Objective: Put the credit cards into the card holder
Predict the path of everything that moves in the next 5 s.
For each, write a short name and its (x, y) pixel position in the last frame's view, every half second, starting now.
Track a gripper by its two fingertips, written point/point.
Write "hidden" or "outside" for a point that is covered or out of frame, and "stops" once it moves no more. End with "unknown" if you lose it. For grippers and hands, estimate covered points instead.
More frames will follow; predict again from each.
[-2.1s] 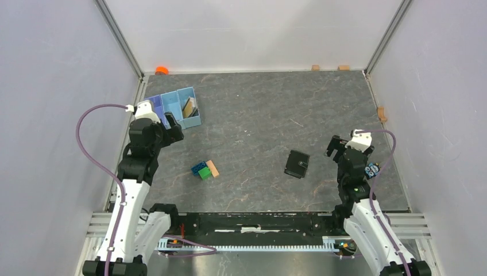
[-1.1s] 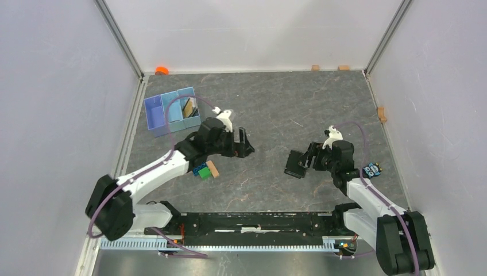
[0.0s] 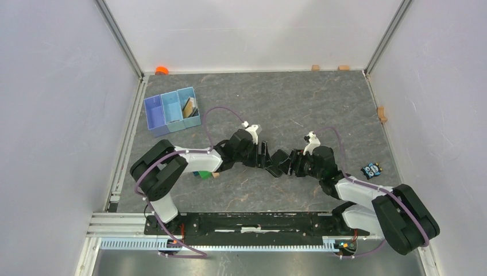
black card holder with blue lining: (279, 163) (278, 164) (276, 163) (272, 161) (266, 160) (266, 164) (264, 170) (260, 167) (253, 159) stops
robot's left gripper: (261, 161)/(272, 163) (271, 161)/(273, 162) (271, 164)/(271, 164) (265, 159)/(265, 159) (260, 157)/(260, 157) (260, 159)/(262, 162) (257, 159)/(263, 170) (261, 169)/(261, 169) (251, 157)/(251, 157) (254, 161)/(254, 161) (255, 161)/(255, 161)
robot's right gripper: (278, 167)/(288, 166) (277, 166)/(288, 165) (285, 156)/(300, 153) (277, 155)/(283, 145) (276, 158)/(279, 148) (274, 157)/(274, 157) (272, 163)/(272, 163) (270, 169)/(270, 157) (269, 162)/(272, 150) (262, 169)/(263, 160) (260, 172)/(260, 163)

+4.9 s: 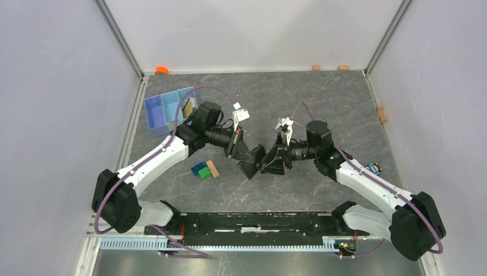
black card holder with blue lining: (253, 162) (252, 163) (251, 164) (249, 165) (249, 165) (249, 162) (251, 165) (245, 171) stops
robot's left gripper: (255, 161)/(255, 161) (254, 162)/(254, 162) (253, 163)/(253, 163) (251, 164)/(251, 164) (250, 165)/(250, 165) (250, 158)/(250, 158) (251, 164)/(251, 164) (238, 162)/(249, 162) (234, 163)/(243, 164) stops
robot's right gripper: (260, 171)/(261, 163) (260, 172)/(259, 167) (257, 171)/(257, 171) (253, 171)/(253, 171) (249, 182)/(249, 182) (247, 188)/(246, 182) (261, 161)/(272, 153) (261, 170)/(270, 166) (250, 173)/(260, 168) (247, 170)/(256, 166) (253, 167)/(253, 167)

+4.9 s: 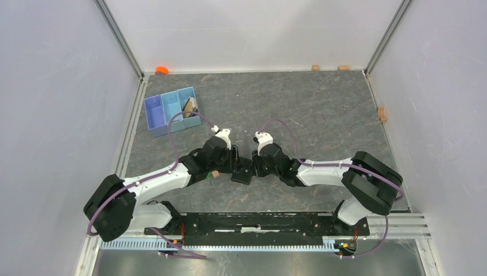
black card holder with blue lining: (243, 172) (244, 169) (246, 169) (247, 169) (247, 169) (248, 169) (248, 169) (249, 167) (251, 164) (253, 162) (256, 162)
robot's left gripper: (234, 164)/(243, 165) (237, 169)/(246, 170) (244, 166)/(254, 169) (244, 168)/(255, 170) (242, 168)/(252, 171) (243, 168)/(253, 172) (243, 169)/(254, 173) (242, 168)/(252, 172) (238, 166)/(248, 169) (236, 159)/(245, 162) (230, 150)/(240, 153)
robot's right gripper: (251, 167)/(254, 166) (253, 161)/(253, 161) (255, 159)/(255, 159) (255, 160)/(255, 160) (256, 160)/(256, 160) (256, 160)/(256, 160) (256, 160)/(256, 160) (258, 160)/(258, 160) (261, 162)/(261, 162) (263, 166)/(263, 166) (270, 166)/(270, 166)

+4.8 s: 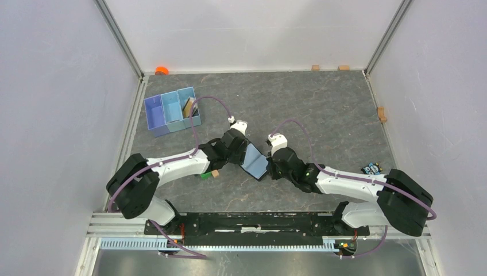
robot's left gripper: (233, 152)/(243, 155) (236, 151)/(248, 155) (241, 148)/(256, 153) (202, 119)/(222, 118) (177, 109)/(195, 117) (172, 116)/(187, 124) (172, 120)/(184, 126) (175, 120)/(180, 124) (178, 121)/(180, 122) stops
robot's right gripper: (268, 167)/(268, 167) (279, 164)/(285, 162) (283, 159)/(301, 153) (289, 147)/(310, 139) (289, 144)/(309, 135) (290, 142)/(310, 134) stops

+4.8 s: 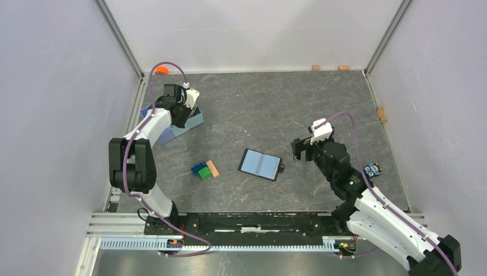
silver credit card: hidden hidden hidden hidden (182, 181) (174, 189) (172, 190) stops
robot's left gripper: (181, 123)/(181, 123) (181, 122)/(181, 122) (175, 111)/(175, 111) (183, 109)/(183, 109) (183, 128)/(192, 129) (179, 147)/(195, 142) (180, 117)/(197, 112) (187, 100)/(201, 95) (188, 110)/(196, 108) stops
robot's right gripper: (292, 142)/(314, 134) (293, 141)/(314, 134) (294, 140)/(316, 133) (289, 142)/(310, 132) (285, 144)/(305, 133) (268, 155)/(282, 142) (265, 156)/(280, 144) (273, 150)/(290, 138) stops

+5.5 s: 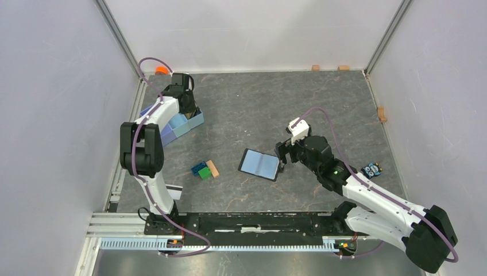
gold credit card: (189, 109) (204, 109) (224, 115) (230, 173) (233, 197) stops
robot's left gripper: (192, 111)/(192, 111) (184, 102)/(184, 102) (224, 113)/(224, 113) (248, 163)/(248, 163) (240, 155)/(246, 159) (201, 107)/(216, 105) (191, 103)/(204, 100) (187, 106)/(201, 103) (190, 108)/(204, 104) stops
robot's right gripper: (276, 149)/(294, 137) (276, 149)/(294, 138) (270, 145)/(287, 130) (259, 167)/(265, 148) (259, 179)/(268, 164) (275, 146)/(292, 134) (277, 145)/(295, 132) (276, 147)/(293, 134) stops

